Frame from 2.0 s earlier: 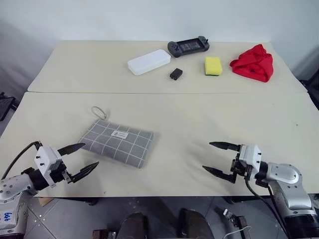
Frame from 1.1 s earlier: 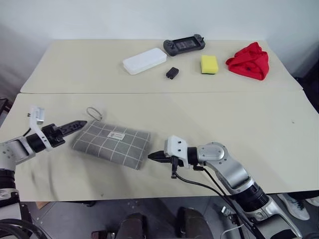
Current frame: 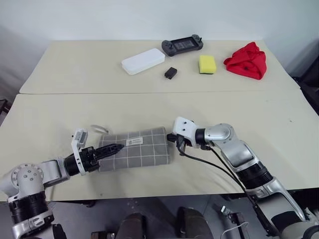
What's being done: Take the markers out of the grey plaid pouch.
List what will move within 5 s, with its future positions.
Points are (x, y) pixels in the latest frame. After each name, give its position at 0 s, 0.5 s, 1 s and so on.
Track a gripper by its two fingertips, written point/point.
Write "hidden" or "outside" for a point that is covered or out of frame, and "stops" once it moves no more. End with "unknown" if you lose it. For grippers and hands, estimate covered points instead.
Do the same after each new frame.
grey plaid pouch: (134, 150) (133, 150) (133, 150) (134, 149) (135, 148) (137, 146) (137, 119) (162, 124) (168, 128) stops
left gripper: (124, 146)/(120, 149) (125, 150)/(121, 154) (121, 145)/(117, 150) (118, 141)/(114, 146) (120, 141)/(116, 145) (121, 143)/(119, 146) (127, 124)/(125, 126) (147, 130)/(149, 134) (151, 136)/(153, 141) stops
right gripper: (166, 136)/(166, 138) (174, 125)/(174, 126) (164, 135)/(165, 136) (154, 144)/(155, 146) (155, 145)/(156, 148) (160, 142)/(160, 149) (204, 122)/(202, 139) (179, 115)/(178, 127) (160, 120)/(160, 128) (150, 124)/(150, 129) (143, 124)/(144, 126)

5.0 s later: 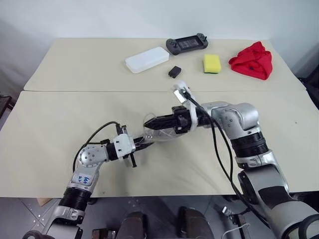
grey plaid pouch: (167, 130) (164, 131) (163, 128) (162, 127) (163, 122) (162, 124) (154, 121) (158, 122) (182, 131) (192, 135) (192, 136)
left gripper: (152, 138)/(154, 142) (152, 141)/(155, 143) (153, 138)/(154, 139) (152, 136)/(153, 137) (150, 128)/(151, 130) (147, 126)/(148, 127) (138, 121)/(139, 122) (143, 125)/(144, 126) (163, 132)/(164, 134) (172, 135)/(173, 136) (173, 137)/(174, 138)
right gripper: (143, 124)/(144, 126) (173, 111)/(173, 112) (196, 102)/(196, 104) (198, 98)/(200, 101) (201, 98)/(201, 100) (185, 107)/(185, 109) (209, 107)/(208, 110) (221, 107)/(220, 115) (260, 91)/(255, 100) (238, 100)/(237, 105) (188, 126)/(190, 130)

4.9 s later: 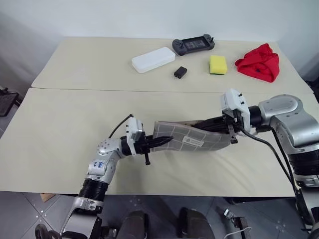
grey plaid pouch: (192, 136) (191, 136) (190, 137) (189, 138) (188, 139) (187, 140) (185, 140) (184, 141) (185, 136) stops
green highlighter marker: hidden hidden hidden hidden hidden hidden hidden hidden hidden (184, 134) (233, 113)
left gripper: (173, 136)/(174, 138) (172, 138)/(173, 139) (172, 139)/(173, 140) (173, 140)/(174, 141) (172, 140)/(173, 142) (172, 140)/(173, 142) (172, 140)/(173, 142) (171, 141)/(172, 142) (172, 139)/(173, 141) (169, 138)/(170, 139) (165, 140)/(166, 142)
right gripper: (190, 126)/(191, 128) (182, 128)/(188, 137) (180, 127)/(189, 143) (179, 132)/(187, 146) (178, 137)/(183, 146) (177, 139)/(181, 147) (175, 141)/(178, 147) (174, 143)/(176, 146) (177, 134)/(178, 137) (183, 129)/(184, 135) (230, 103)/(230, 107)

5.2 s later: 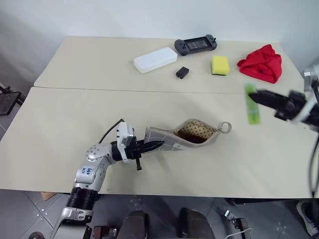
grey plaid pouch: (182, 136) (186, 137) (189, 137) (192, 138) (192, 139) (189, 139) (188, 139) (188, 139) (188, 139) (187, 139) (186, 140)
green highlighter marker: (252, 104) (265, 130) (271, 140) (276, 148) (276, 148) hidden hidden hidden hidden hidden hidden
left gripper: (163, 141)/(164, 142) (168, 141)/(169, 142) (171, 140)/(172, 142) (174, 140)/(175, 141) (174, 140)/(175, 141) (174, 140)/(175, 141) (174, 139)/(175, 141) (173, 139)/(174, 141) (172, 139)/(173, 141) (171, 140)/(172, 142) (169, 141)/(170, 142)
right gripper: (249, 93)/(249, 96) (240, 117)/(240, 119) (219, 121)/(219, 123) (199, 127)/(200, 129) (184, 134)/(186, 137) (177, 137)/(181, 145) (176, 140)/(179, 145) (178, 137)/(179, 140) (178, 134)/(182, 139) (178, 134)/(186, 144) (178, 135)/(189, 149)

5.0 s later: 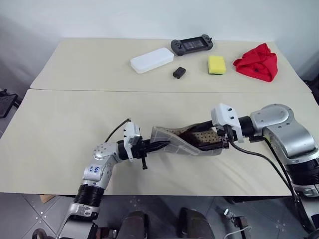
left gripper: (169, 141)/(170, 142) (171, 141)/(172, 142) (173, 141)/(174, 143) (173, 141)/(174, 143) (172, 141)/(173, 142) (172, 141)/(173, 143) (173, 144)/(174, 146) (172, 144)/(174, 146) (168, 145)/(170, 149) (166, 147)/(168, 152) (168, 142)/(169, 145)
right gripper: (178, 135)/(189, 149) (180, 137)/(189, 155) (175, 140)/(182, 151) (174, 142)/(177, 147) (175, 141)/(178, 145) (177, 140)/(179, 143) (181, 140)/(183, 143) (181, 140)/(182, 142) (177, 143)/(180, 146) (176, 146)/(178, 148) (179, 140)/(181, 144)

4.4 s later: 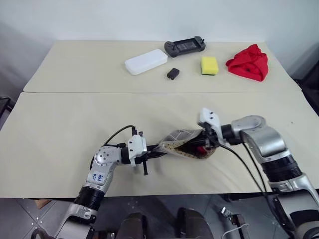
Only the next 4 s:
grey plaid pouch: (185, 143) (185, 137) (185, 131) (180, 136) (171, 134) (148, 138) (104, 125) (90, 128) (87, 131)
red and black marker: (192, 147) hidden hidden (182, 133) (215, 90) (246, 139) (235, 143) stops
left gripper: (166, 148)/(167, 153) (167, 143)/(169, 146) (169, 138)/(170, 140) (167, 146)/(168, 147) (156, 142)/(156, 143) (132, 140)/(131, 143) (94, 131)/(92, 134) (64, 138)/(72, 145) (37, 147)/(59, 161)
right gripper: (176, 147)/(178, 149) (178, 141)/(180, 145) (180, 136)/(182, 140) (179, 129)/(179, 135) (212, 88)/(211, 93) (241, 134)/(241, 137) (222, 118)/(215, 135) (202, 127)/(198, 151) (200, 133)/(199, 158)

